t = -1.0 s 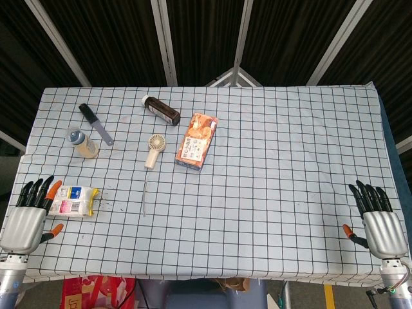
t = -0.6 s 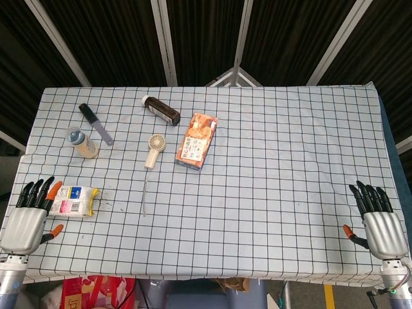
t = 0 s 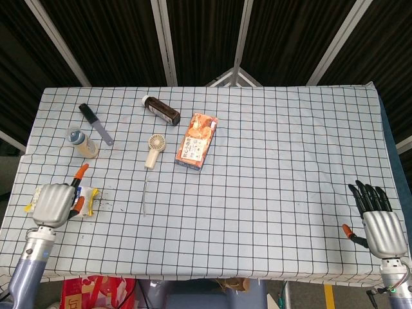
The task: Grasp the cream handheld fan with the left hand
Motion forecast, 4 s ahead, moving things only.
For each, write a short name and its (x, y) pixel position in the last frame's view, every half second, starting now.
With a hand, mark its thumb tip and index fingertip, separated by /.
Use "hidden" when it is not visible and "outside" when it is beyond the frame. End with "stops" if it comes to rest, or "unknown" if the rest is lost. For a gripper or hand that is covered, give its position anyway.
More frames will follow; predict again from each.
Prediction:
left robot hand: (83, 197)/(88, 164) (125, 175)/(133, 149) (145, 178)/(153, 150) (146, 178)/(154, 150) (147, 179)/(154, 151) (147, 178)/(154, 150) (146, 179)/(154, 150) (146, 180)/(153, 151) (148, 171)/(154, 142)

